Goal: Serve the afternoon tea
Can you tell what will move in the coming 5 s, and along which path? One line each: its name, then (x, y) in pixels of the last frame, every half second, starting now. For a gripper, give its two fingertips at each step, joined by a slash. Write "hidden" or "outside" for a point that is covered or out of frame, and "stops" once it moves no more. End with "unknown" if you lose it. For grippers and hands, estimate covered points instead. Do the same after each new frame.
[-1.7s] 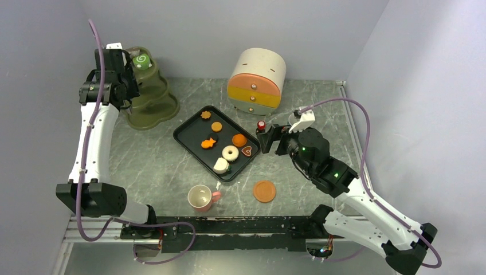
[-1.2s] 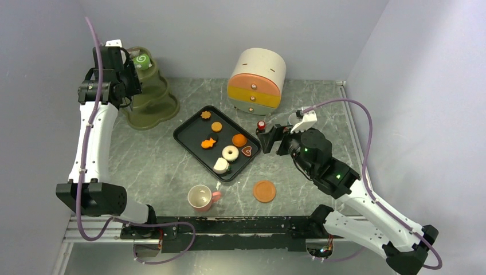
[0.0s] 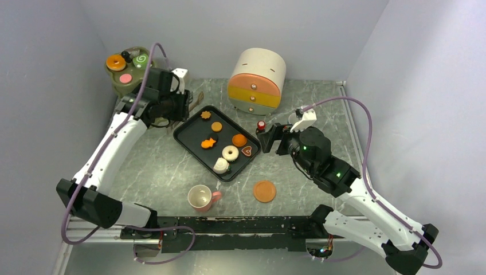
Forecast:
orange fish-shaped cookie: (208, 143) (208, 143) (208, 143) (208, 143) (205, 142) (201, 140) (202, 137) (202, 137) (200, 136) hidden hidden
metal serving tongs: (185, 112) (198, 140) (197, 147) (196, 147) (194, 147) (191, 144) (192, 143) (192, 143) (188, 140) (174, 128) (156, 119)
robot's left gripper: (180, 114)/(190, 115) (193, 139)/(202, 143) (192, 146)/(201, 150) (190, 146)/(200, 151) (189, 146)/(197, 150) (187, 144)/(195, 148) (185, 143)/(196, 148) (187, 145)/(196, 148) (185, 142)/(192, 145) (176, 131)/(183, 132) (151, 121)/(159, 121)

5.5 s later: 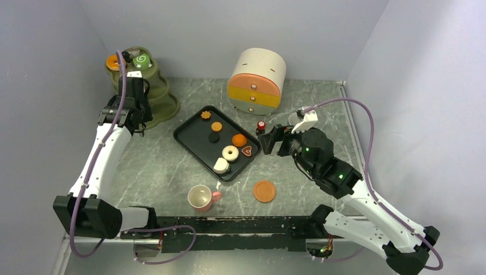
metal serving tongs: (142, 113) (140, 109) (140, 106) (140, 102) (139, 98) (138, 96) (139, 102) (141, 109) (152, 115) (172, 122) (189, 128)
robot's left gripper: (138, 116)/(146, 115) (133, 112)/(141, 111) (133, 111)/(141, 110) (133, 108)/(140, 107) (131, 101)/(139, 99) (130, 101)/(141, 100) (132, 107)/(142, 106) (140, 113)/(149, 112) (146, 119)/(155, 118) (172, 123)/(180, 124) (187, 130)/(195, 131)

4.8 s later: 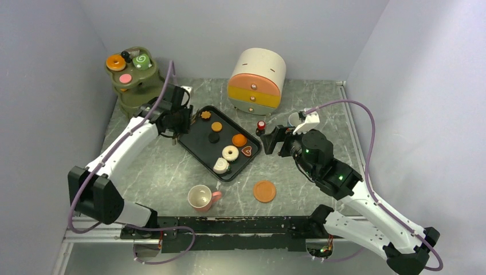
metal serving tongs: (187, 127) (195, 129) (199, 127) (202, 125) (204, 125) (204, 125) (203, 122) (198, 116) (191, 108) (183, 100) (172, 96)
robot's left gripper: (182, 129)/(190, 130) (192, 133)/(200, 135) (194, 130)/(202, 132) (198, 129)/(206, 132) (199, 128)/(209, 131) (200, 127)/(209, 130) (201, 127)/(207, 129) (196, 118)/(203, 120) (186, 107)/(193, 109) (174, 99)/(181, 101) (158, 94)/(166, 95)

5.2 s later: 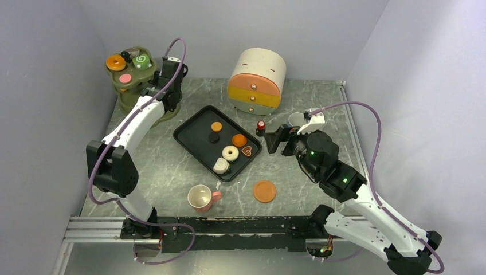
metal serving tongs: (166, 93) (165, 93) (163, 93) (163, 92) (163, 91) (164, 91) (173, 99) (188, 119) (201, 138) (203, 144) (202, 148)
robot's left gripper: (156, 93)/(163, 94) (153, 92)/(160, 94) (154, 92)/(161, 94) (152, 90)/(160, 93) (154, 88)/(163, 90) (161, 87)/(170, 89) (171, 95)/(180, 96) (188, 112)/(197, 114) (196, 139)/(204, 142) (198, 143)/(207, 147) (198, 147)/(207, 150)

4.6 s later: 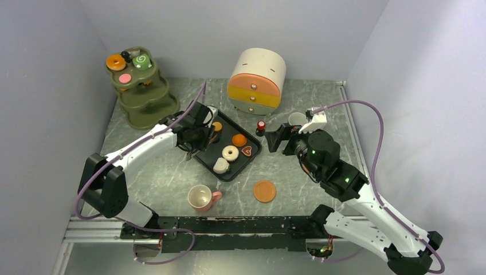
metal serving tongs: (203, 146) (202, 149) (200, 146) (199, 144) (197, 141) (181, 125) (162, 117) (151, 113) (142, 110) (137, 108) (137, 107)
robot's left gripper: (198, 145)/(207, 148) (198, 147)/(207, 151) (197, 146)/(207, 150) (199, 147)/(206, 150) (196, 142)/(202, 144) (182, 126)/(189, 127) (159, 117)/(166, 117) (148, 114)/(156, 114) (136, 112)/(144, 111) (132, 112)/(139, 110) (131, 113)/(139, 112)

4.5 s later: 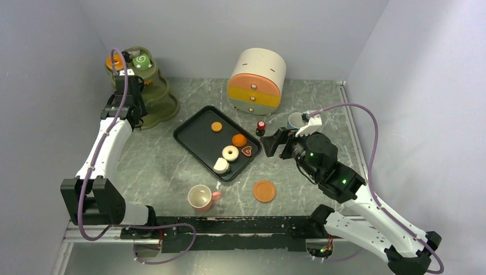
metal serving tongs: (137, 108) (137, 107) (137, 106) (137, 105) (139, 107) (150, 111) (179, 117) (198, 126) (208, 133) (209, 135) (209, 137)
robot's left gripper: (131, 112)/(138, 110) (132, 113)/(140, 111) (132, 112)/(142, 109) (131, 106)/(140, 104) (135, 109)/(144, 107) (144, 113)/(153, 112) (174, 118)/(183, 119) (193, 126)/(201, 129) (204, 133)/(212, 136) (204, 136)/(213, 140) (204, 136)/(213, 140)

